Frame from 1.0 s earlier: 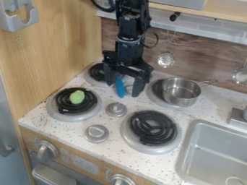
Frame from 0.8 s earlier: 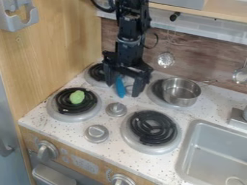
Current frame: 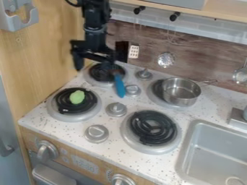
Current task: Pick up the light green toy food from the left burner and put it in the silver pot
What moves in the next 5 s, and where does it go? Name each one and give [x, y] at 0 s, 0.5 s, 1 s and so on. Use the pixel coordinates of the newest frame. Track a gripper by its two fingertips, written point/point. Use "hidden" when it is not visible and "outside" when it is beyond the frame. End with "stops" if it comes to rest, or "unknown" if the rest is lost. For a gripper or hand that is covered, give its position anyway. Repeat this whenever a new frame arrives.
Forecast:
light green toy food: [77, 97] [77, 97] [77, 97] [76, 96] [75, 96] [94, 87] [131, 87] [162, 88] [172, 84] [177, 87] [179, 90]
black robot gripper: [78, 70]/[105, 76] [67, 82]/[90, 88] [68, 99]/[88, 104] [68, 98]/[86, 101] [67, 97]/[84, 99] [88, 87]/[104, 90] [125, 88]/[140, 91] [155, 88]/[171, 94] [165, 83]/[181, 88] [168, 85]/[185, 90] [167, 82]/[188, 89]

